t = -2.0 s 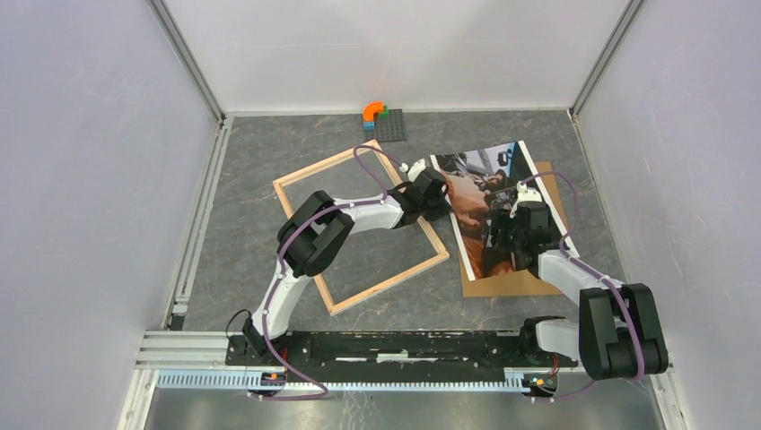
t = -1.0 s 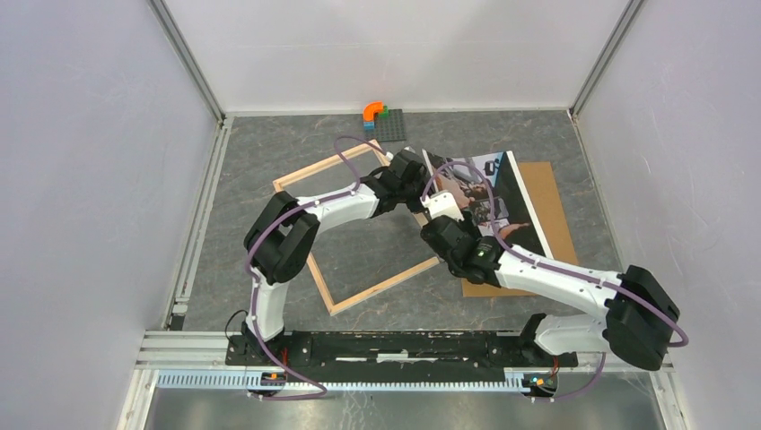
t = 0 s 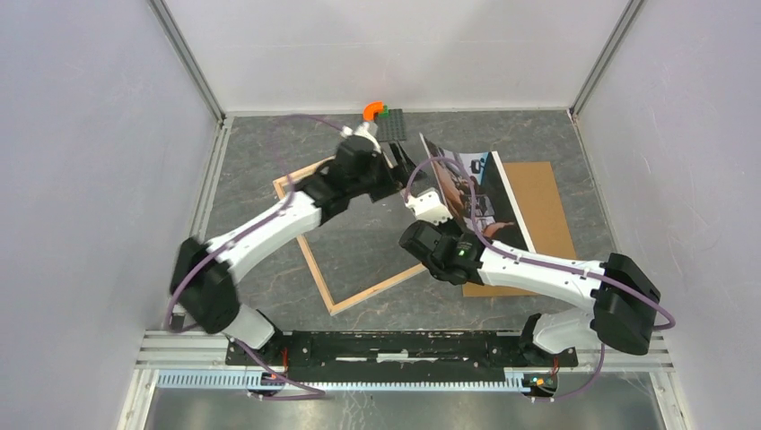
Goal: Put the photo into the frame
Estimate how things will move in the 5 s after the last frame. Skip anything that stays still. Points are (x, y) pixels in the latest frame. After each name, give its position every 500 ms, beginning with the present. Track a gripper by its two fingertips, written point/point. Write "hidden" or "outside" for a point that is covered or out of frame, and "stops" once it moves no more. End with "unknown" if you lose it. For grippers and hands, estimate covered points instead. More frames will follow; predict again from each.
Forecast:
printed photo with white back: (478, 204) (407, 161) (320, 172) (348, 208) (356, 217) stops
robot's left gripper: (399, 187)/(424, 174) (294, 144)/(331, 140) (251, 148)/(290, 143) (252, 155)/(294, 152) (282, 166)/(323, 168) (283, 166)/(324, 168) (283, 166)/(324, 168) (285, 166)/(326, 169) (286, 166)/(326, 169) (287, 166)/(327, 169) (322, 172)/(358, 179)
robot's right gripper: (457, 227)/(457, 227) (399, 195)/(399, 195) (331, 164)/(331, 164) (392, 205)/(392, 205) (402, 211)/(402, 211) (407, 216)/(407, 216) (409, 214)/(409, 214) (410, 216)/(410, 216) (401, 221)/(401, 221) (402, 214)/(423, 211) (459, 216)/(490, 211)

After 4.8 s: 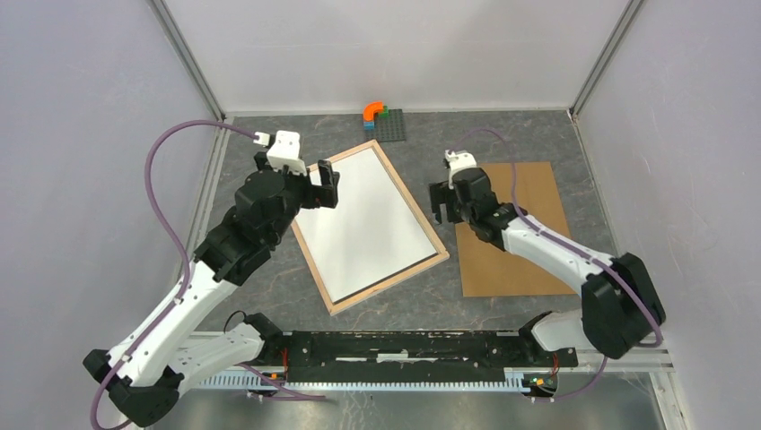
brown backing board: (511, 229) (511, 229) (511, 229) (511, 229) (511, 228) (510, 222) (509, 216) (507, 213) (497, 214) (461, 209) (447, 208)
robot's left gripper: (297, 167)/(337, 172) (390, 202)/(419, 206) (447, 212)/(477, 212) (445, 220)/(476, 218) (452, 224)/(481, 217) (455, 220)/(481, 209) (463, 199)/(479, 188) (471, 200)/(478, 192) (457, 204)/(457, 204) (417, 187)/(417, 187) (413, 194)/(413, 194)
robot's right gripper: (435, 209)/(465, 201) (501, 226)/(532, 233) (546, 226)/(574, 243) (555, 230)/(582, 248) (547, 228)/(573, 245) (545, 222)/(569, 239) (531, 216)/(554, 230) (523, 211)/(545, 224) (506, 214)/(531, 222) (445, 225)/(472, 210) (401, 244)/(430, 223)

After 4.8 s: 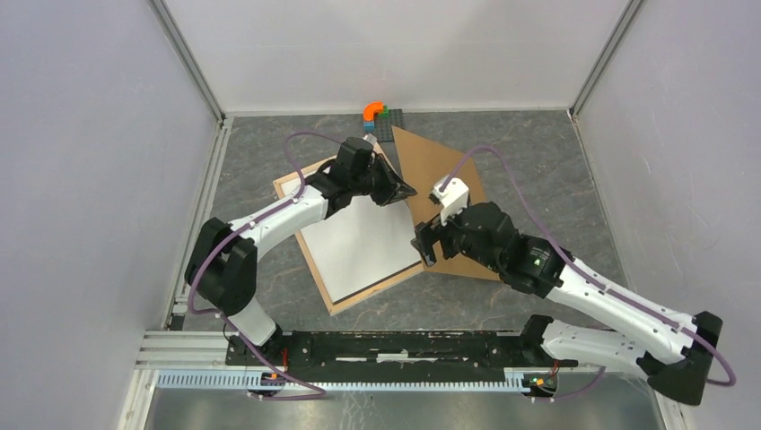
brown backing board: (448, 208) (446, 209) (443, 210) (445, 207) (458, 191) (462, 133) (406, 127) (367, 191) (359, 205) (358, 210) (357, 214)
robot's left gripper: (415, 192)/(415, 192) (412, 195)/(412, 195) (410, 195)/(410, 195) (408, 194)/(408, 194) (380, 187)/(401, 171) (298, 152)/(330, 145) (262, 156)/(301, 150) (263, 168)/(303, 163) (274, 171)/(313, 167) (280, 172)/(318, 169) (284, 173)/(322, 171)
robot's right gripper: (412, 240)/(439, 219) (411, 248)/(436, 234) (416, 241)/(430, 234) (426, 237)/(427, 236) (458, 226)/(458, 226) (487, 184)/(487, 184) (430, 146)/(430, 146) (411, 194)/(411, 194) (411, 206)/(411, 206) (410, 216)/(410, 216) (410, 218)/(410, 218)

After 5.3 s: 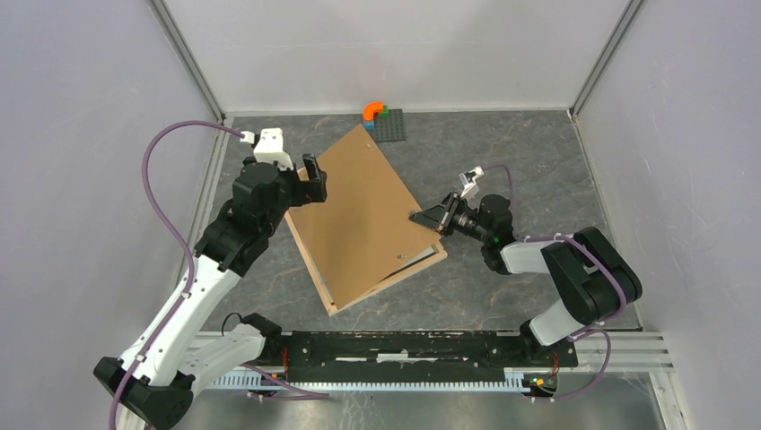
brown backing board: (357, 216) (357, 214) (356, 214) (356, 218) (357, 222) (356, 222) (357, 222) (361, 224) (366, 226) (370, 228) (373, 227)
wooden picture frame: (356, 222) (356, 222) (356, 222) (356, 222) (356, 222) (356, 222) (357, 222) (361, 224) (366, 226) (370, 228) (373, 227)
robot's left gripper: (286, 174)/(323, 172) (289, 175)/(326, 174) (293, 176)/(329, 175) (301, 181)/(336, 180) (279, 210)/(310, 197) (292, 252)/(314, 230) (303, 255)/(322, 232) (302, 254)/(321, 231) (310, 254)/(329, 237) (314, 251)/(329, 243) (320, 243)/(325, 242)
robot's right gripper: (411, 217)/(411, 217) (411, 215)/(411, 215) (409, 211)/(409, 211) (406, 219)/(410, 220) (405, 224)/(426, 214) (406, 233)/(425, 221) (393, 239)/(409, 229) (407, 227)/(431, 216) (423, 252)/(445, 245) (427, 273)/(448, 266) (430, 263)/(455, 256)

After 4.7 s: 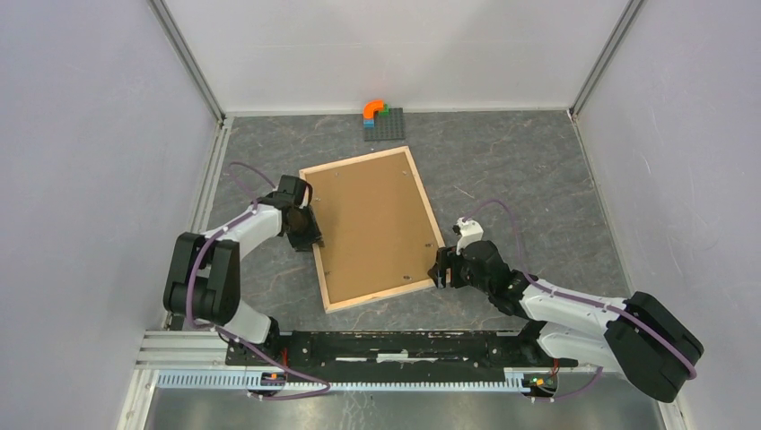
robot's right gripper: (427, 273)/(448, 266) (427, 240)/(454, 234) (429, 244)/(452, 238) (436, 243)/(455, 234) (433, 242)/(451, 236) (435, 244)/(451, 239) (440, 241)/(450, 239) (435, 239)/(451, 239) (426, 237)/(456, 229) (412, 190)/(440, 185) (415, 177)/(434, 176)

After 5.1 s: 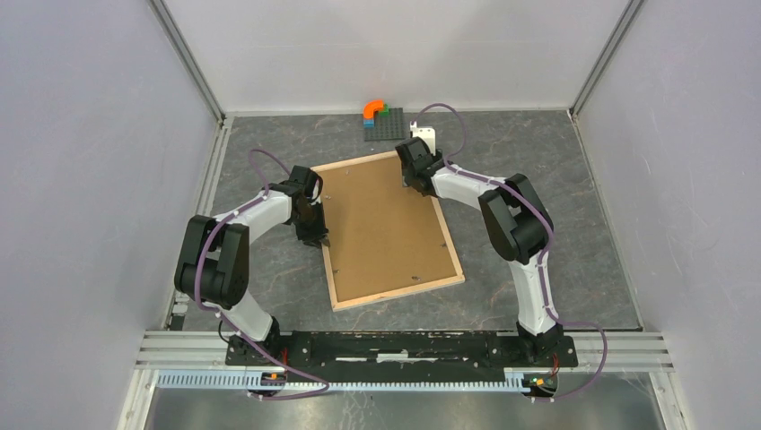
robot's left gripper: (324, 246)/(328, 244) (324, 246)/(328, 244) (324, 246)/(328, 245) (323, 246)/(328, 245) (322, 241)/(326, 240) (314, 209)/(330, 208) (306, 233)/(340, 226) (330, 293)/(357, 276) (330, 284)/(345, 272) (308, 248)/(320, 241) (301, 227)/(309, 223)
robot's right gripper: (415, 177)/(435, 176) (418, 172)/(432, 172) (425, 174)/(431, 176) (419, 193)/(446, 192) (420, 254)/(443, 248) (399, 283)/(424, 269) (412, 206)/(440, 190) (401, 162)/(424, 148) (421, 177)/(436, 171) (461, 228)/(470, 227) (442, 249)/(467, 242)

